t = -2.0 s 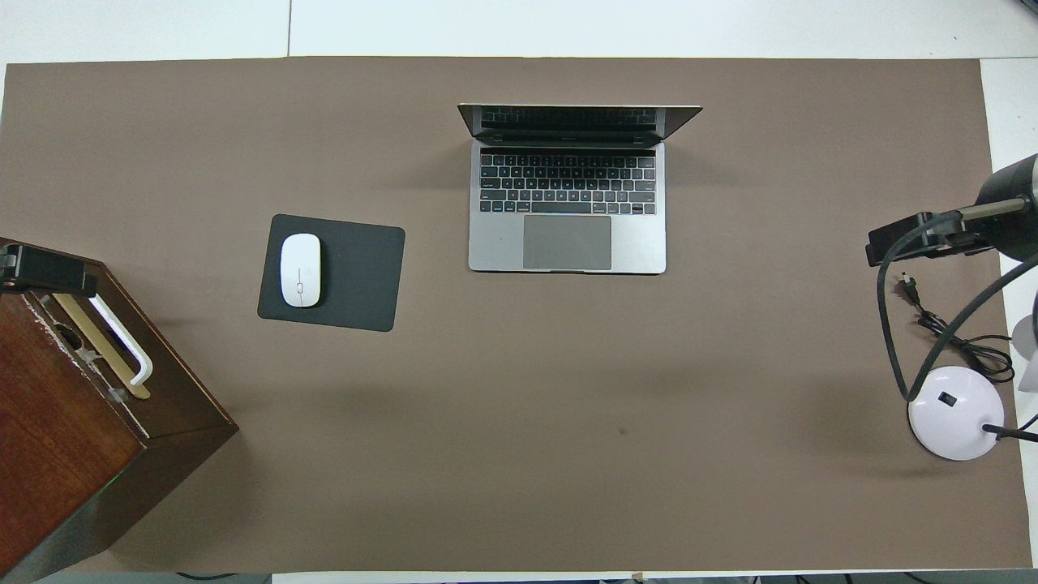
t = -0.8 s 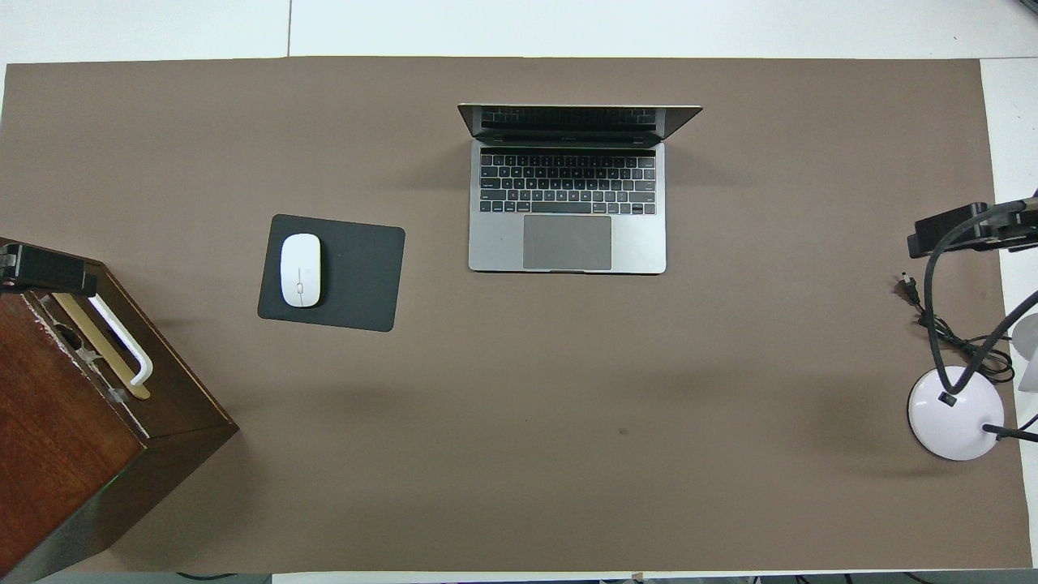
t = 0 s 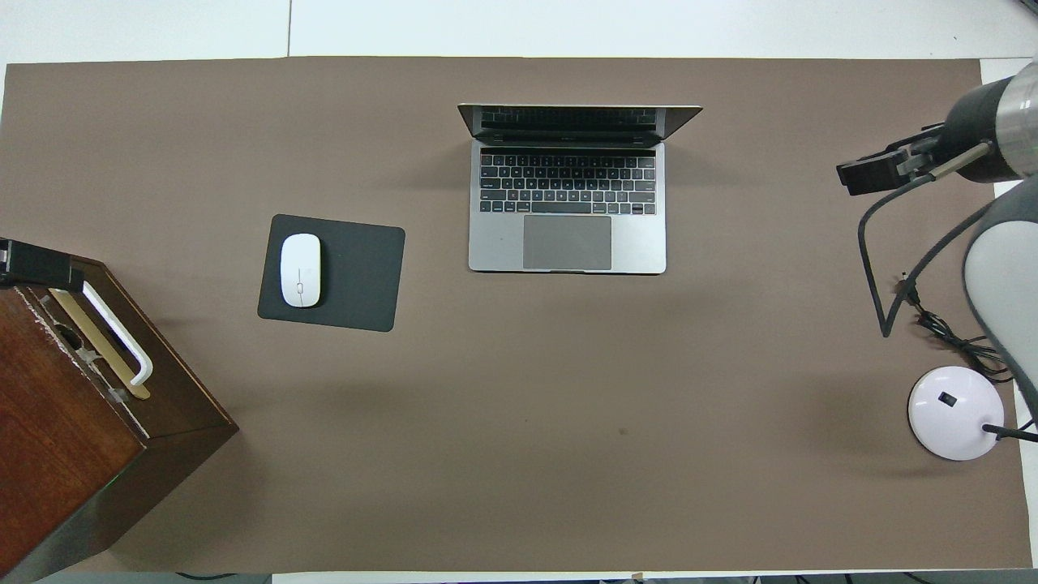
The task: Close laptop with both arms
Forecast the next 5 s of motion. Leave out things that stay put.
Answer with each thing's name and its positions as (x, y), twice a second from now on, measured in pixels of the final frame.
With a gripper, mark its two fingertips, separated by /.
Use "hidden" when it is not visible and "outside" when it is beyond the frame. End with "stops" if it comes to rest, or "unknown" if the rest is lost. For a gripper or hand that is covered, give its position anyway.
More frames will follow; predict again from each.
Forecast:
robot's left gripper: (71, 280)/outside (44, 250)/(37, 250) (131, 222)/(131, 222) (252, 227)/(252, 227) (345, 256)/(345, 256) (408, 279)/(407, 279) (449, 282)/(448, 282) (466, 271)/(465, 271) (482, 250)/(481, 250) (475, 240)/(474, 240) (473, 235)/(472, 235)
robot's right gripper: (927, 139)/(847, 173) (888, 106)/(814, 155) (821, 107)/(798, 128) (807, 114)/(807, 114) (794, 98)/(794, 98) (737, 79)/(737, 80) (691, 53)/(691, 53) (661, 55)/(661, 56) (650, 55)/(649, 55) (642, 59)/(642, 59) (636, 63)/(636, 63)

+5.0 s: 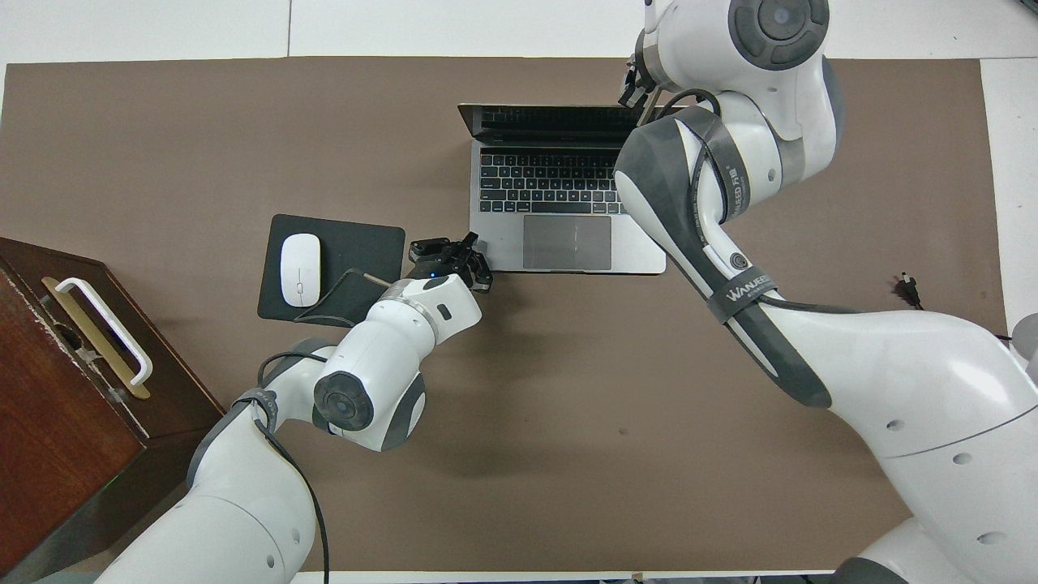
robot's right gripper: (636, 63)/(636, 63) (636, 63)/(636, 64) (636, 63)/(635, 64) (628, 69)/(628, 70) (618, 90)/(617, 91) (604, 109)/(603, 110) (590, 135)/(590, 135) (589, 143)/(589, 144) (584, 157)/(583, 158) (583, 173)/(583, 174) (582, 185)/(581, 185)

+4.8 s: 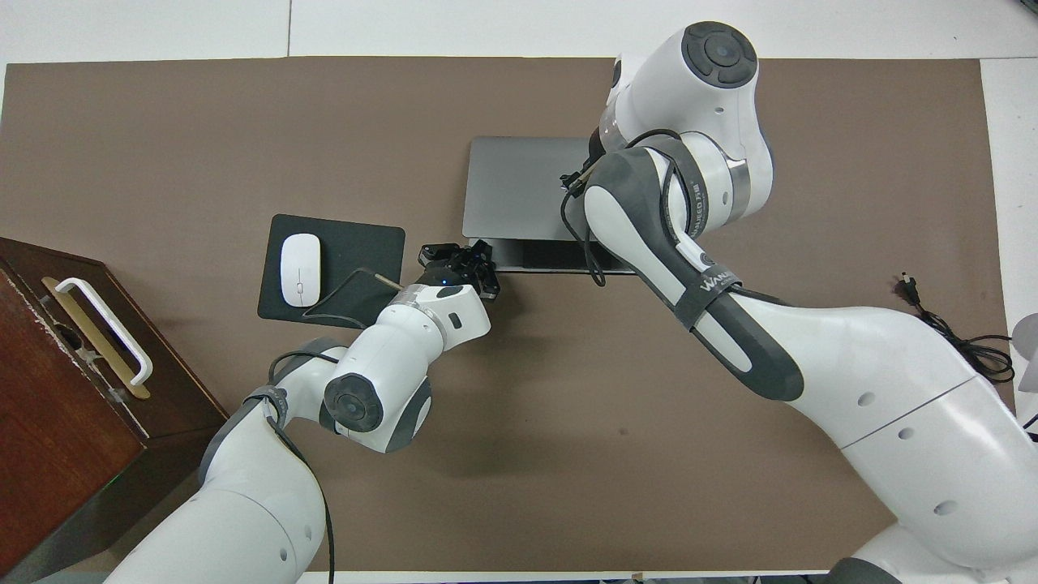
robot's left gripper: (481, 243)/(481, 242) (481, 243)/(481, 242) (481, 243)/(481, 242) (481, 243)/(481, 242) (481, 243)/(481, 242) (481, 243)/(480, 242) (469, 240)/(469, 240) (455, 243)/(455, 242) (422, 262)/(422, 262) (324, 287)/(323, 287) (185, 290)/(164, 285)
robot's right gripper: (582, 183)/(582, 183) (580, 188)/(579, 188) (578, 190)/(577, 190) (577, 191)/(577, 192) (577, 190)/(577, 191) (588, 188)/(588, 188) (629, 199)/(628, 199) (669, 205)/(669, 205) (715, 225)/(714, 225) (782, 250)/(746, 268) (852, 272)/(778, 303)

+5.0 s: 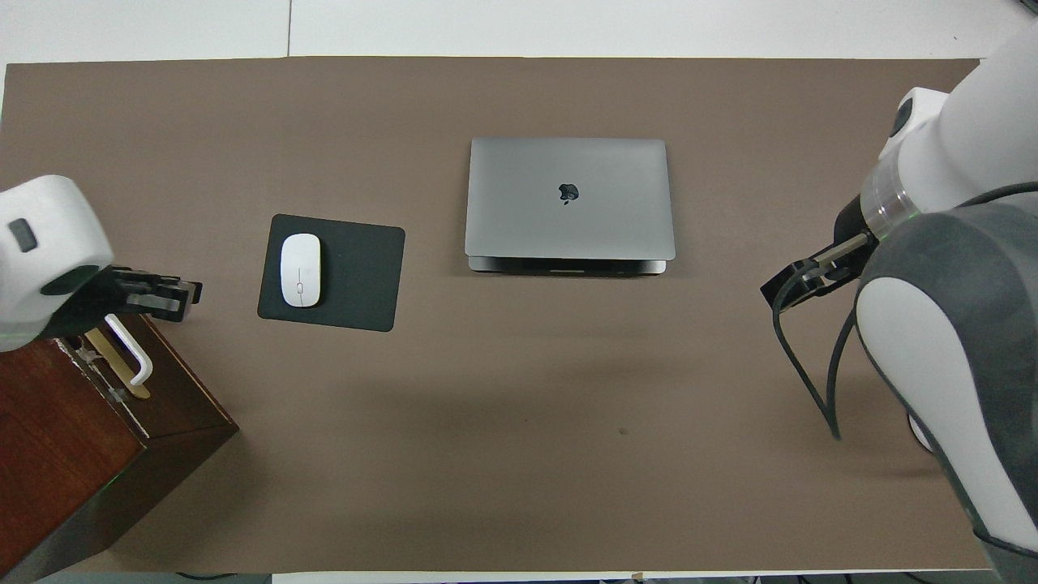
robot's left gripper: (195, 290)/(178, 286) (73, 274)/outside (75, 268)/outside (91, 262)/(3, 257) (104, 269)/(18, 264) (100, 269)/(13, 264) (110, 266)/(21, 260) stops
robot's right gripper: (850, 268)/(777, 300) (893, 290)/(814, 319) (908, 273)/(829, 298) (920, 263)/(841, 285) (925, 263)/(845, 285) (928, 263)/(849, 284) (932, 263)/(852, 283) (936, 263)/(856, 283) (945, 264)/(864, 281) stops

